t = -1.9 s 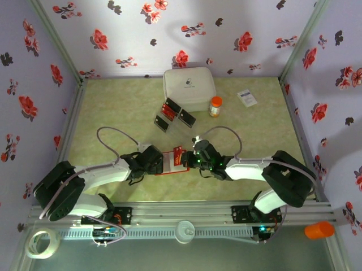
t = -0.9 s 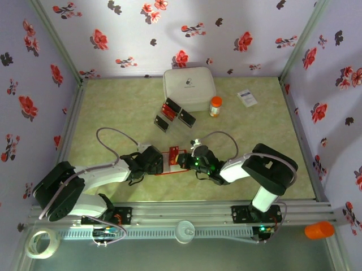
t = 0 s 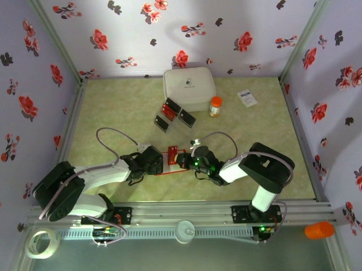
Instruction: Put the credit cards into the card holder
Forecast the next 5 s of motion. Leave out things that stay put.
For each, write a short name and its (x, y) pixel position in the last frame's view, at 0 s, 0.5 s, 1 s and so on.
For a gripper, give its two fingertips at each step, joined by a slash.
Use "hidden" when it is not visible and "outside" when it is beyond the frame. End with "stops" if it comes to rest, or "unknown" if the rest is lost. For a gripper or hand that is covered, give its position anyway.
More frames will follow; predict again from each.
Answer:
red credit card: (173, 155) (172, 157) (172, 158) (172, 160) (173, 161) (171, 162) (169, 162) (168, 162) (168, 162) (166, 162) (164, 163)
robot's right gripper: (175, 157)/(175, 157) (174, 158)/(175, 158) (175, 160)/(175, 160) (175, 161)/(175, 161) (175, 163)/(176, 163) (174, 164)/(174, 164) (169, 163)/(171, 163) (179, 159)/(181, 159) (173, 157)/(174, 157) (168, 158)/(168, 158) (166, 159)/(166, 159)

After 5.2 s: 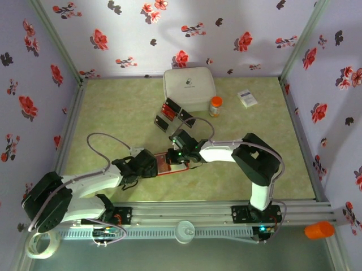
robot's left gripper: (133, 167)/(152, 165) (132, 168)/(151, 166) (132, 168)/(151, 166) (131, 167)/(151, 165) (128, 164)/(148, 160) (129, 165)/(149, 161) (129, 167)/(149, 163) (130, 166)/(149, 163) (130, 166)/(150, 163) (130, 167)/(149, 163) (123, 162)/(142, 155)
robot's right gripper: (166, 159)/(166, 159) (166, 158)/(167, 158) (165, 162)/(165, 162) (164, 161)/(165, 161) (167, 158)/(167, 158) (166, 158)/(166, 158) (166, 159)/(166, 159) (164, 160)/(165, 160) (164, 160)/(165, 160) (163, 158)/(167, 157) (177, 147)/(188, 146)

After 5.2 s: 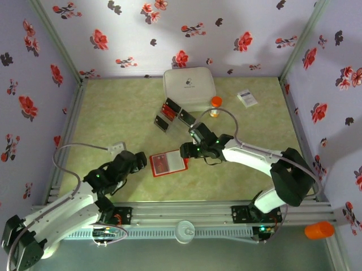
red credit card: (161, 164) (161, 164) (162, 164) (169, 164) (174, 164) (174, 164) (174, 164) (174, 165) (174, 165) (174, 164) (176, 162)
red card holder: (169, 163) (169, 163) (170, 163) (176, 163) (182, 164) (182, 164) (181, 164) (181, 164) (181, 164) (182, 163) (184, 162)
robot's left gripper: (120, 160)/(139, 152) (125, 155)/(144, 148) (127, 155)/(146, 149) (137, 153)/(155, 147) (147, 151)/(166, 146) (157, 152)/(175, 148) (164, 151)/(181, 148) (165, 152)/(182, 149) (162, 153)/(180, 150) (165, 154)/(183, 152) (174, 150)/(191, 149)
robot's right gripper: (182, 151)/(194, 149) (182, 154)/(193, 153) (188, 156)/(189, 156) (197, 158)/(198, 158) (199, 157)/(205, 156) (200, 161)/(201, 161) (196, 164)/(196, 164) stops

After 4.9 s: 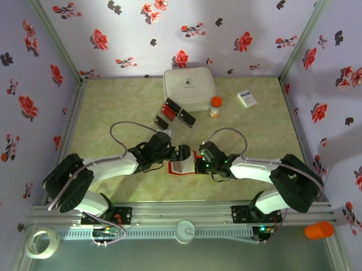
robot's left gripper: (172, 150)/(189, 148) (182, 150)/(198, 148) (187, 152)/(203, 151) (192, 158)/(209, 157) (193, 158)/(210, 157) (192, 145)/(209, 143) (167, 131)/(182, 125) (139, 145)/(156, 137) (139, 151)/(156, 143) (155, 151)/(173, 148) (163, 157)/(182, 158)
robot's right gripper: (195, 166)/(196, 166) (196, 165)/(196, 165) (217, 154)/(218, 154) (218, 162)/(219, 162) (219, 165)/(219, 165) (217, 164)/(217, 164) (190, 154)/(191, 154) (172, 152)/(172, 152) (177, 155)/(178, 155) (191, 161)/(191, 161) (192, 162)/(192, 162)

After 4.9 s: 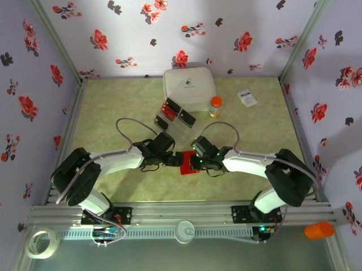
robot's right gripper: (192, 162)/(192, 162) (192, 162)/(192, 162) (192, 162)/(192, 162) (198, 154)/(199, 154) (201, 154)/(206, 155) (199, 154)/(202, 154) (200, 155)/(200, 155) (195, 154)/(195, 154) (191, 156)/(192, 156) stops

